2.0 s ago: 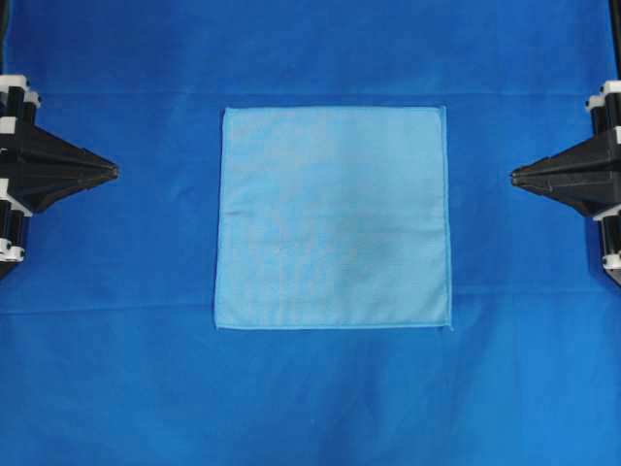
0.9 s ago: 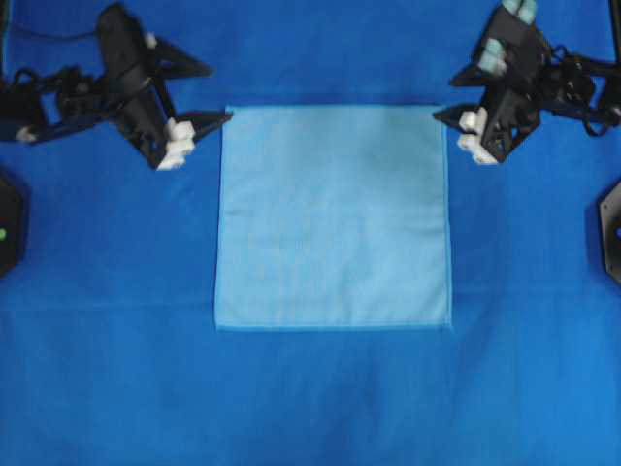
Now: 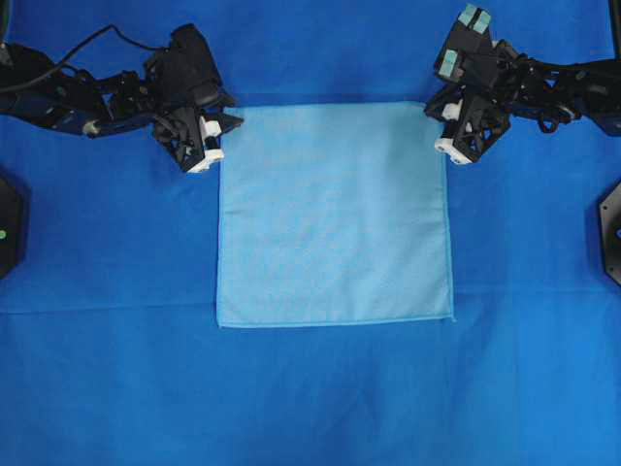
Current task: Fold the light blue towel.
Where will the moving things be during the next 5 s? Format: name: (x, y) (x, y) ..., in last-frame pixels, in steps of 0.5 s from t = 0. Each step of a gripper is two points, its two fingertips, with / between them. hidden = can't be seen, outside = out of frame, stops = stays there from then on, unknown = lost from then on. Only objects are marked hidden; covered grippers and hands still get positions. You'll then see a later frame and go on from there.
light blue towel: (334, 216) (334, 211) (334, 204) (334, 231) (335, 251) stops
robot's left gripper: (236, 96)/(245, 118) (242, 98)/(244, 105) (237, 98)/(239, 106) (238, 176)/(239, 183) (238, 262)/(237, 270) (243, 287)/(241, 296) (249, 270)/(242, 318) (252, 201)/(252, 249) (250, 173)/(254, 218) (242, 183)/(245, 219) (232, 203)/(232, 210)
robot's right gripper: (425, 115)/(435, 97) (433, 109)/(442, 94) (437, 103)/(445, 87) (435, 170)/(442, 154) (433, 255)/(437, 237) (437, 283)/(439, 265) (429, 301)/(436, 248) (421, 241)/(434, 188) (420, 219)/(437, 170) (420, 221)/(436, 176) (424, 207)/(430, 192)

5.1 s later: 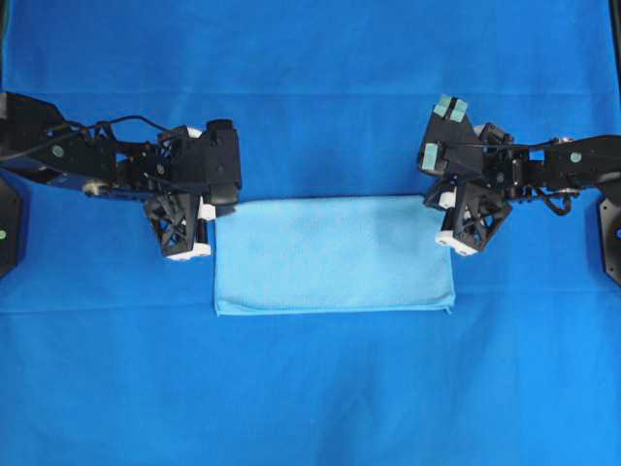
light blue towel: (334, 255) (336, 219) (343, 175) (349, 178) (339, 169) (354, 181) (413, 199) (401, 204) (361, 202) (355, 201) (340, 198)
robot's left gripper: (231, 202)/(232, 209) (233, 182)/(233, 190) (223, 160)/(224, 169) (264, 234)/(263, 244) (333, 282)/(331, 292) (364, 288)/(362, 298) (455, 310)/(454, 320) (372, 304)/(371, 313) (331, 299)/(330, 308) (329, 278)/(323, 327) (277, 246)/(269, 310)
robot's right gripper: (424, 207)/(429, 191) (440, 170)/(447, 152) (460, 146)/(468, 127) (430, 86)/(439, 68) (341, 39)/(350, 19) (357, 44)/(366, 25) (437, 68)/(446, 50) (361, 84)/(368, 66) (331, 83)/(337, 65) (323, 99)/(343, 45) (347, 95)/(368, 42)

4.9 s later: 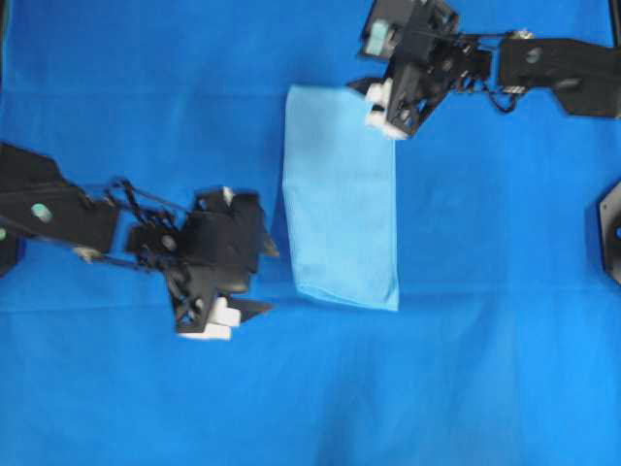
light blue towel: (341, 198) (340, 200) (340, 200) (340, 200) (340, 200) (340, 200) (340, 199) (341, 188) (341, 194) (340, 227) (340, 239)
robot's left gripper: (285, 251)/(277, 314) (236, 196)/(230, 264) (212, 149)/(213, 214) (248, 95)/(263, 153) (285, 70)/(307, 118) (289, 73)/(305, 108) (294, 91)/(297, 99) (299, 68)/(302, 76) (301, 98)/(304, 107) (293, 215)/(293, 224) (286, 262)/(285, 271)
robot's right gripper: (340, 95)/(360, 43) (404, 145)/(420, 88) (434, 171)/(446, 115) (417, 119)/(438, 70) (377, 105)/(399, 60) (378, 109)/(395, 74) (379, 105)/(386, 90) (390, 85)/(398, 69) (383, 105)/(392, 89) (388, 191)/(394, 173) (390, 238)/(395, 219)

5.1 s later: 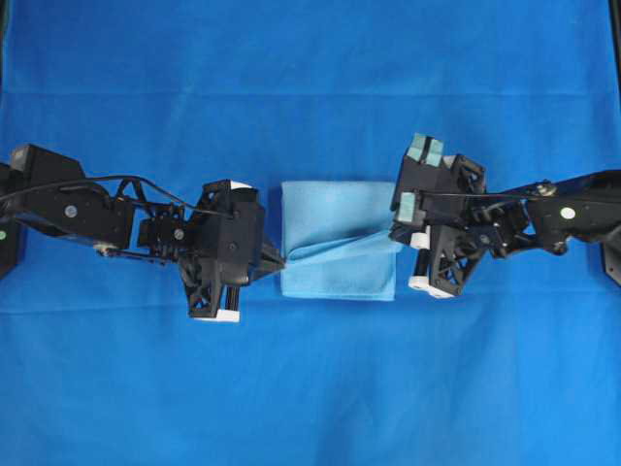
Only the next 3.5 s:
robot's left gripper: (286, 263)/(285, 272) (294, 243)/(288, 296) (284, 239)/(277, 290) (210, 212)/(200, 268) (114, 186)/(104, 244) (95, 180)/(87, 235) (95, 175)/(89, 231) (95, 175)/(89, 231)
robot's right gripper: (390, 240)/(395, 221) (372, 269)/(382, 222) (373, 274)/(385, 218) (440, 244)/(452, 181) (522, 223)/(528, 160) (527, 228)/(530, 168) stops

